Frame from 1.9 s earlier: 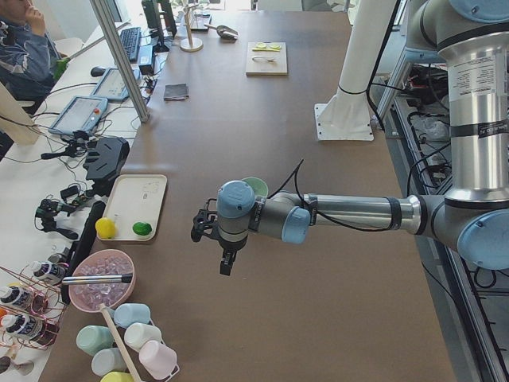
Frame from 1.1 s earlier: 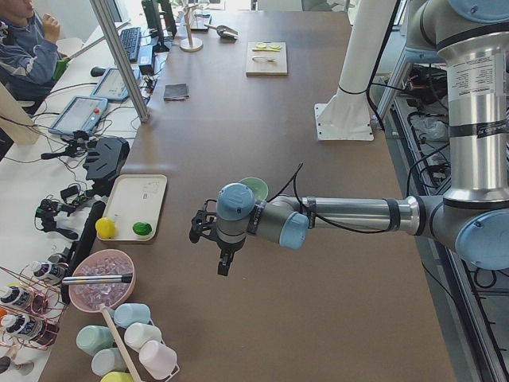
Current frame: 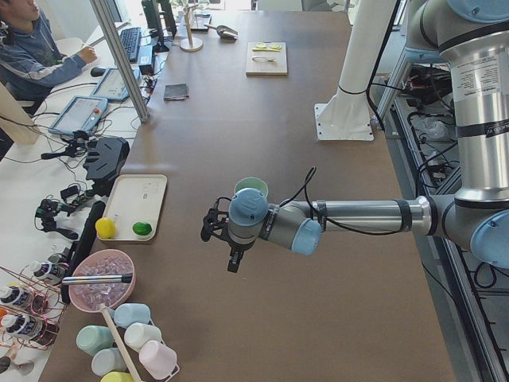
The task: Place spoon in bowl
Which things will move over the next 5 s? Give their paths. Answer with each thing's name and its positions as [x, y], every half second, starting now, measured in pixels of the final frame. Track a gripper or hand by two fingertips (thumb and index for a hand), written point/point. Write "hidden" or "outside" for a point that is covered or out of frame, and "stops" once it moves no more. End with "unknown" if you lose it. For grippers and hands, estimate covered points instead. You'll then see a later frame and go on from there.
light green bowl: [251, 192] [251, 192] [251, 192] [251, 192] [251, 192] [251, 191] [251, 189] [251, 187] [252, 165] [253, 127] [256, 119]
left gripper: [231, 272]/[233, 269] [229, 270]/[231, 266] [228, 267]/[229, 264] [227, 262]/[228, 259] [233, 241]/[234, 238] [238, 222]/[240, 218] [240, 213]/[242, 210] [242, 204]/[244, 201] [246, 178]/[247, 175] [251, 139]/[252, 136] [255, 130]/[255, 127]
right gripper: outside outside outside outside outside [254, 14]/[254, 12] [253, 15]/[253, 13] [252, 16]/[253, 14] [251, 23]/[252, 21] [250, 35]/[250, 33] [252, 43]/[252, 41]

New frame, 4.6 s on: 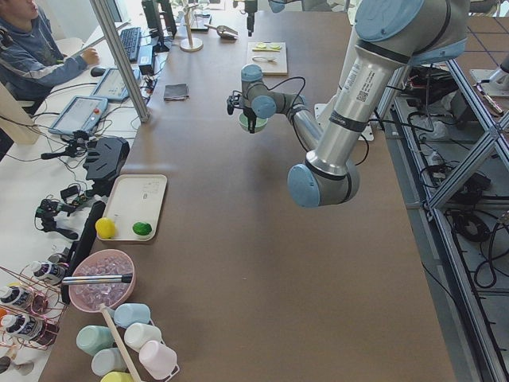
light green bowl: [254, 122] [257, 118] [260, 115] stops
white spoon: [265, 58] [265, 58] [265, 58] [265, 58] [264, 57] [263, 56] [262, 72] [260, 92] [258, 111] stops
left gripper: [252, 133]/[252, 131] [255, 129]/[255, 127] [258, 126]/[258, 123] [261, 123]/[261, 121] [259, 126]/[259, 123] [258, 129]/[258, 125] [248, 146]/[247, 142] [237, 164]/[235, 160] [226, 183]/[223, 178] [224, 186]/[221, 181] [214, 199]/[210, 195]
right gripper: [250, 37]/[250, 34] [252, 44]/[252, 42] [255, 52]/[255, 49] [257, 58]/[257, 56] [256, 57]/[256, 55] [255, 56]/[255, 54] [253, 69]/[252, 67] [250, 85]/[249, 82] [248, 101]/[246, 96] [242, 83]/[241, 79] [239, 54]/[239, 51]

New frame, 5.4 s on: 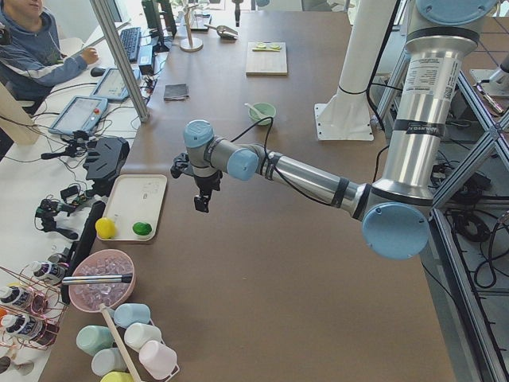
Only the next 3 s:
left gripper: [204, 213]/[198, 208] [208, 232]/[203, 228] [212, 252]/[208, 248] [214, 263]/[212, 259] [216, 274]/[216, 269] [216, 269]/[217, 264] [216, 266]/[218, 261]
right gripper: [237, 27]/[237, 25] [240, 20]/[240, 18] [243, 14]/[243, 11] outside outside outside outside
hand on the right: outside outside [64, 57]/[69, 56] [90, 39]/[95, 38] [116, 21]/[122, 21] [124, 26]/[132, 24] [130, 30]/[139, 27]

